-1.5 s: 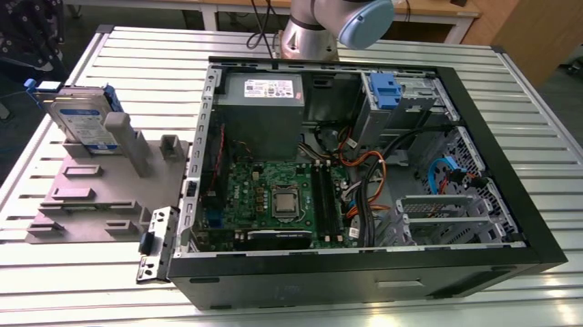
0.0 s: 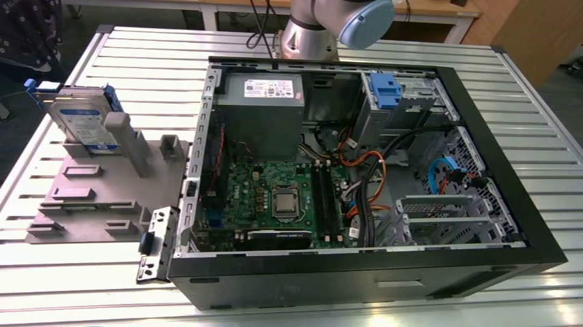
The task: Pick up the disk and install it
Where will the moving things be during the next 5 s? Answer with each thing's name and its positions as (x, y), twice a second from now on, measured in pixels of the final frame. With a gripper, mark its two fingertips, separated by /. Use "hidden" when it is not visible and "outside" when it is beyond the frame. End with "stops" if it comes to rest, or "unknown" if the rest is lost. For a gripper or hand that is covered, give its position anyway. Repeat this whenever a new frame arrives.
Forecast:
gripper: (65, 96)/(64, 97) (64, 97)/(64, 97) (65, 98)/(65, 99) (66, 99)/(65, 99) (68, 96)/(63, 102) (70, 92)/(60, 106) (73, 87)/(56, 109) (75, 89)/(58, 111) (78, 93)/(62, 115) (81, 97)/(66, 120) (84, 101)/(70, 124)

